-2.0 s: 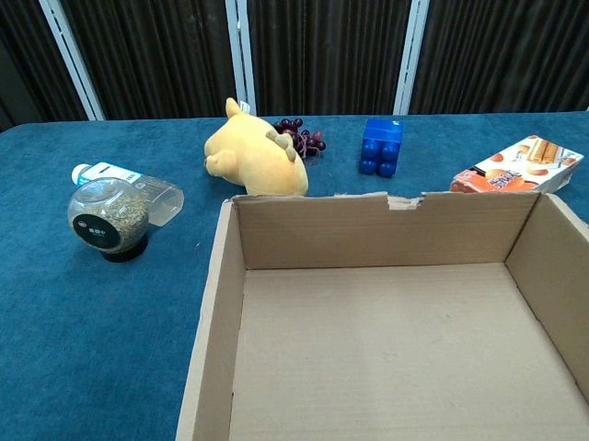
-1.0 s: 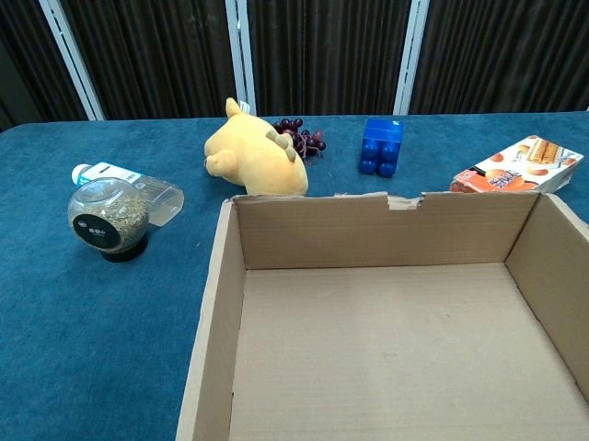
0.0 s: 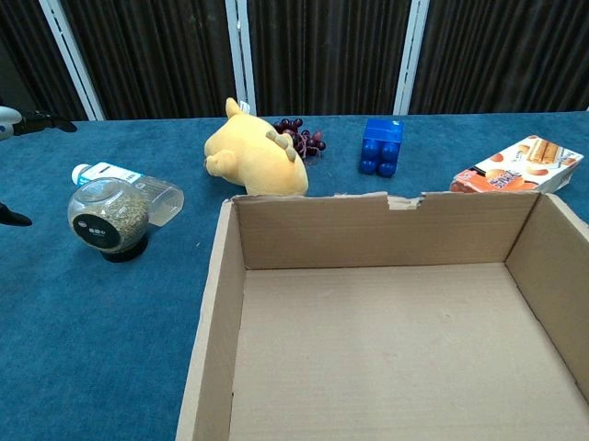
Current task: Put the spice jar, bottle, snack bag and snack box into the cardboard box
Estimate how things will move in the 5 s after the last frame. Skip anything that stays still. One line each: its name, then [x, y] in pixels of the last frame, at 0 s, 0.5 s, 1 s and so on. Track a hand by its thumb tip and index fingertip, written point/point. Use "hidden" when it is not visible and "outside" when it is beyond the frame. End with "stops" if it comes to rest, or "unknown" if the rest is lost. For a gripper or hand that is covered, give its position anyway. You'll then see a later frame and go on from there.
round spice jar with black lid: [109, 220] [109, 220] [112, 186] [166, 134] [298, 157] [288, 274] stops
clear bottle with white cap: [130, 193] [130, 193] [131, 192] [132, 191] [132, 191] [132, 191] [132, 191] [132, 191] [132, 191] [151, 164] [193, 72]
left robot hand: [30, 222]/[75, 130] [85, 238]/[116, 159] [104, 204]/[117, 139] [161, 157]/[163, 79] [281, 175]/[302, 66] [243, 222]/[300, 93] [97, 162]/[145, 66] [72, 192]/[115, 126] [108, 219]/[144, 163] [143, 189]/[161, 139] [181, 113]/[204, 37]

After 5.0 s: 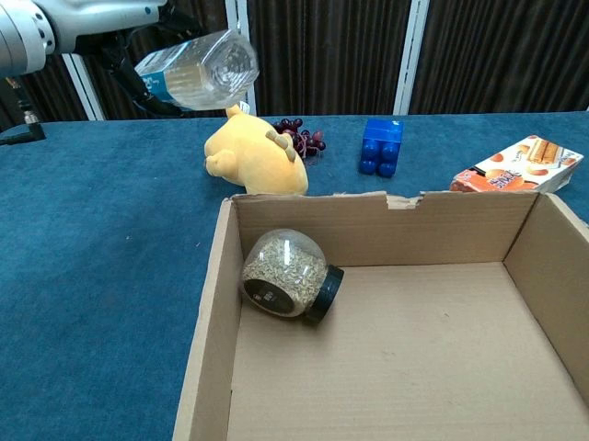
clear bottle with white cap: [193, 72] [307, 164] [442, 324] [499, 364] [506, 365] stops
left robot hand: [181, 113]/[204, 37] [277, 210]/[322, 112] [286, 219]/[351, 99] [84, 194]/[144, 53] outside outside outside outside outside outside outside
right robot hand: outside outside outside outside outside [587, 234]/[565, 184] [587, 243]/[562, 203] [587, 248]/[571, 217] [587, 246]/[565, 212] [587, 241]/[568, 211] [587, 207]/[572, 172]

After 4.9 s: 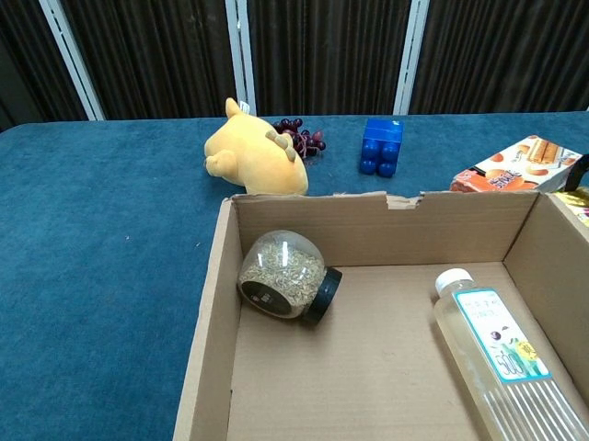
gold snack bag: [578, 210] [573, 139] [550, 104] [512, 289] [409, 371] stops
right robot hand: [587, 221]/[569, 189] [587, 147]/[583, 104] [560, 102]/[538, 39] [509, 257]/[462, 179] [488, 234]/[421, 114] outside [583, 156]/[526, 85] [571, 172]/[514, 106] [561, 197]/[502, 137] [561, 205]/[490, 151] [557, 203]/[490, 161]

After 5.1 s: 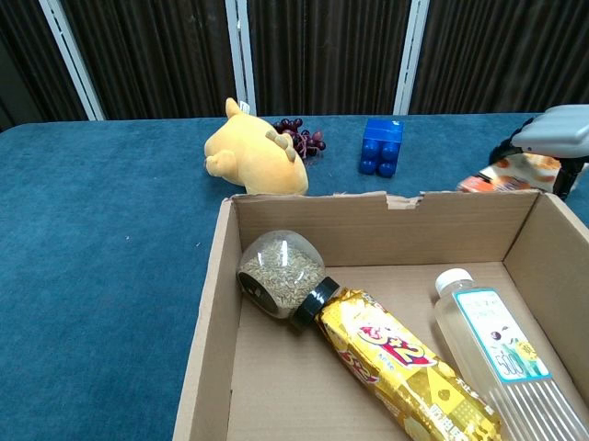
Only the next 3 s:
orange and white snack box: [525, 175] [522, 169] [520, 107] [505, 88] [497, 197] [471, 278] [537, 303]
right robot hand: [556, 202]/[491, 163] [543, 195]/[497, 149] [526, 134]/[504, 73] [551, 119]/[491, 30] [574, 212]/[462, 99] [520, 270]/[408, 143] outside

